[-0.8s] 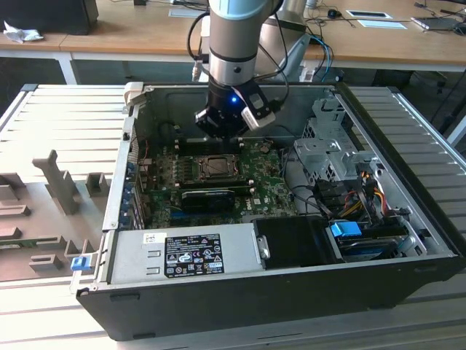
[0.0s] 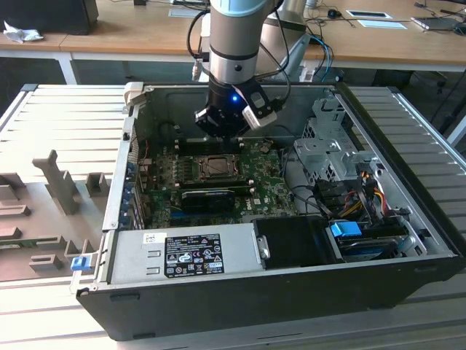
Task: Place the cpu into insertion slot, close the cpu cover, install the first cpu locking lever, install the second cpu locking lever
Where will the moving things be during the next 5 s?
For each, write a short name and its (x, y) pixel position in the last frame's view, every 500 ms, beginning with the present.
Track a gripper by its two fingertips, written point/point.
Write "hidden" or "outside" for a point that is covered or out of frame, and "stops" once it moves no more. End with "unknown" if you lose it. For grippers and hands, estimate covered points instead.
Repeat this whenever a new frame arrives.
gripper: (226, 154)/(226, 154) (227, 157)/(226, 157) (227, 157)/(227, 157) (228, 161)/(228, 161) (228, 164)/(228, 164) (229, 173)/(229, 173) (226, 174)/(226, 174) (221, 175)/(221, 175) (219, 175)/(219, 175) (214, 176)/(213, 176) (210, 179)/(210, 179)

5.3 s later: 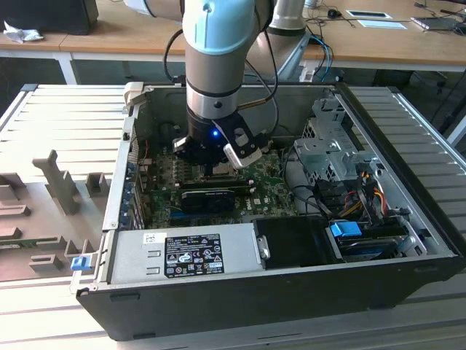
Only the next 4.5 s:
gripper: (209, 181)/(209, 181) (206, 184)/(206, 184) (205, 183)/(205, 183) (204, 184)/(204, 184) (204, 185)/(203, 185) (202, 186)/(201, 186) (201, 185)/(200, 185) (200, 185)/(200, 185) (199, 186)/(199, 186) (199, 180)/(198, 180)

